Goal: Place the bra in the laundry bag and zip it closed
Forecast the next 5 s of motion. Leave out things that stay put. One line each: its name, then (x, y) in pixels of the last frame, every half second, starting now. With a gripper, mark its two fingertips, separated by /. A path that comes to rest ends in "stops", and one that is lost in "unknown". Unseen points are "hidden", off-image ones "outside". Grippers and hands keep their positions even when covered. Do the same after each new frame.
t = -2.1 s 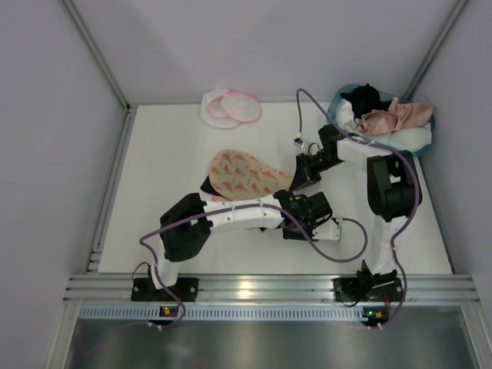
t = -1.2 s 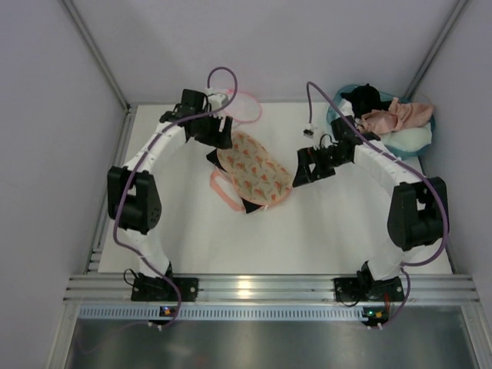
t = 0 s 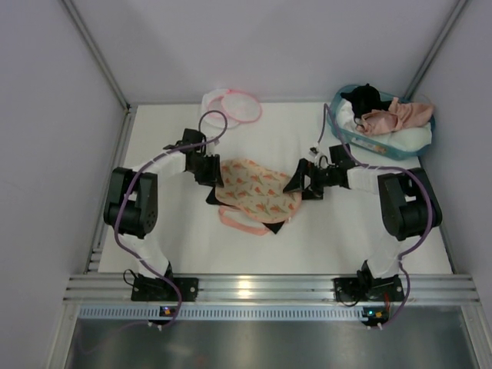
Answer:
robot's left gripper: (218, 186)/(223, 186) (222, 194)/(228, 193) (221, 199)/(227, 196) (222, 200)/(230, 195) (223, 167)/(243, 182) (263, 194)/(272, 219) (261, 193)/(272, 217) (270, 195)/(277, 221) (281, 203)/(283, 230) (280, 197)/(282, 223) (280, 200)/(281, 227)
robot's right gripper: (284, 191)/(297, 198) (286, 202)/(297, 208) (288, 208)/(299, 215) (292, 214)/(294, 215) (292, 212)/(292, 212) (288, 208)/(294, 212) (296, 206)/(301, 210) (296, 204)/(298, 205) (296, 207)/(296, 207) (296, 211)/(296, 211) (296, 211)/(296, 211)

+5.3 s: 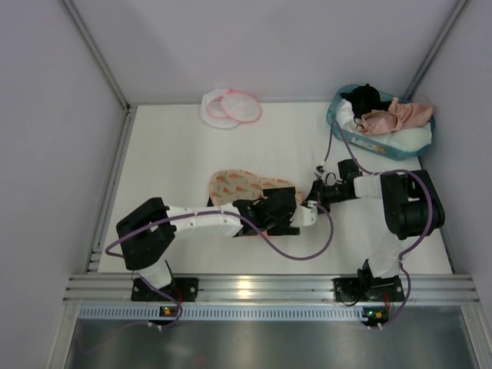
robot's left gripper: (277, 195)/(280, 221) (278, 191)/(281, 216) (282, 189)/(285, 214) (280, 190)/(286, 214) (279, 191)/(286, 215) (276, 200)/(279, 225) (279, 220)/(275, 232) (295, 232)/(286, 242) (301, 225)/(293, 232) (299, 221)/(294, 225) (298, 222)/(298, 222)
robot's right gripper: (297, 212)/(297, 212) (296, 213)/(296, 213) (296, 213)/(296, 213) (291, 211)/(297, 219) (287, 215)/(288, 217) stops

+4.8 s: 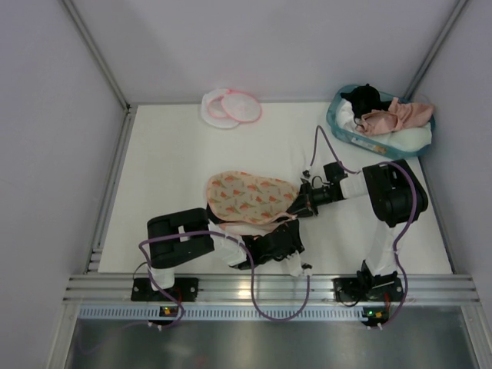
peach patterned laundry bag: (250, 198) (251, 201) (254, 200) (257, 198) (259, 197) (259, 196) (260, 194) stops
black bra: (244, 206) (244, 209) (248, 207) (252, 205) (254, 202) hidden hidden hidden hidden hidden hidden
robot's left gripper: (298, 221)/(298, 222) (292, 228)/(292, 228) (285, 235)/(285, 235) (284, 227)/(284, 227) (263, 237)/(263, 237) (272, 231)/(277, 240) (273, 221)/(282, 227) (276, 221)/(284, 225) (276, 223)/(284, 227) (271, 226)/(280, 229) (271, 226)/(280, 229)
robot's right gripper: (286, 215)/(286, 215) (286, 217)/(286, 217) (290, 216)/(290, 216) (294, 215)/(294, 215) (297, 213)/(297, 213) (296, 212)/(296, 212) stops

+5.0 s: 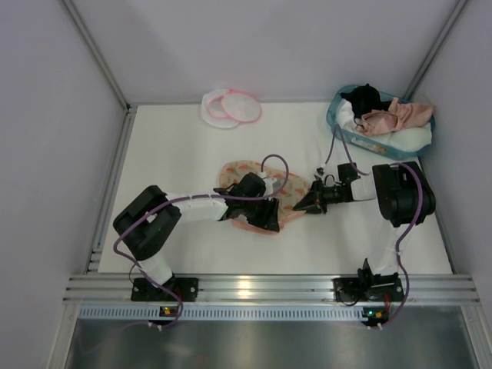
peach patterned laundry bag: (262, 191) (262, 191) (263, 191) (263, 190) (263, 189) (266, 189) (267, 188) (268, 187) (267, 186) (266, 183) (257, 180)
robot's left gripper: (270, 227)/(279, 230) (280, 221)/(286, 223) (281, 223)/(281, 223) (276, 220)/(276, 220) (266, 220)/(266, 220) (256, 222)/(257, 223) (262, 222)/(269, 226) (271, 217)/(280, 220) (273, 215)/(273, 215) (261, 217)/(265, 219) (252, 172)/(257, 176)
robot's right gripper: (294, 210)/(294, 210) (295, 209)/(295, 209) (295, 209)/(295, 209) (295, 209)/(295, 209) (297, 209)/(297, 209) (299, 209)/(299, 209) (299, 208)/(299, 208) (298, 208)/(298, 208) (298, 207)/(298, 208) (300, 196)/(300, 196) (289, 181)/(295, 182)

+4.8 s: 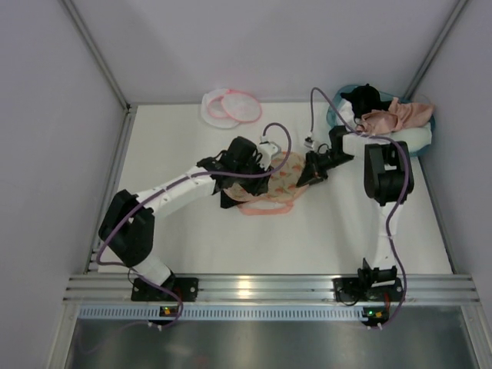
peach patterned laundry bag: (261, 180) (251, 179) (254, 185) (257, 194) (256, 204) (254, 206) (252, 207) (251, 207) (251, 207) (251, 207) (253, 202)
black bra: (251, 188) (243, 188) (248, 197) (250, 207) (250, 216) (249, 220) (248, 222) (247, 222) (247, 222) (247, 222) (248, 218)
robot's left gripper: (262, 187)/(267, 191) (236, 180)/(242, 181) (242, 196)/(248, 194) (246, 209)/(252, 205) (251, 179)/(258, 183) (275, 219)/(270, 230) (283, 226)/(275, 232) (285, 220)/(278, 224) (284, 217)/(281, 219) (281, 218)/(281, 218) (273, 230)/(273, 230)
robot's right gripper: (297, 187)/(297, 187) (288, 176)/(302, 176) (292, 195)/(305, 203) (282, 188)/(287, 193) (281, 192)/(281, 192) (280, 196)/(280, 196) (277, 198)/(277, 198) (277, 200)/(277, 200) (277, 199)/(277, 200) (277, 200)/(277, 200) (279, 196)/(279, 196)

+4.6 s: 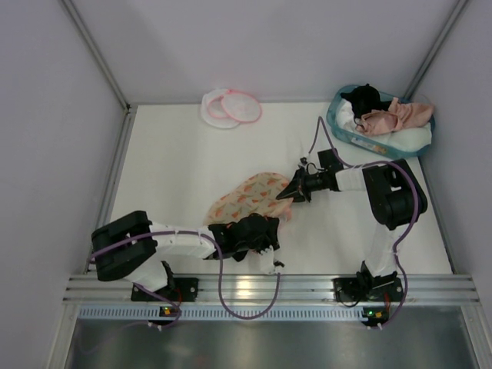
peach patterned laundry bag: (251, 207) (253, 201) (256, 195) (258, 191) (258, 190) (260, 190) (262, 190) stops
black bra: (247, 222) (249, 216) (251, 210) (252, 206) (252, 205) (255, 204) (258, 204) (259, 204) (260, 204) (260, 204) hidden
robot's left gripper: (278, 221)/(278, 221) (271, 234)/(271, 234) (266, 244)/(265, 246) (275, 174)/(281, 191) (227, 161)/(248, 175) (217, 184)/(234, 183) (226, 204)/(231, 202) (230, 207)/(235, 204) (227, 200)/(238, 196) (253, 195)/(266, 218) (259, 204)/(266, 230)
robot's right gripper: (278, 199)/(278, 199) (280, 196)/(280, 196) (282, 190)/(282, 190) (278, 163)/(290, 171) (300, 150)/(319, 143) (309, 155)/(329, 142) (283, 194)/(298, 197) (277, 202)/(286, 207) (275, 205)/(275, 205) stops

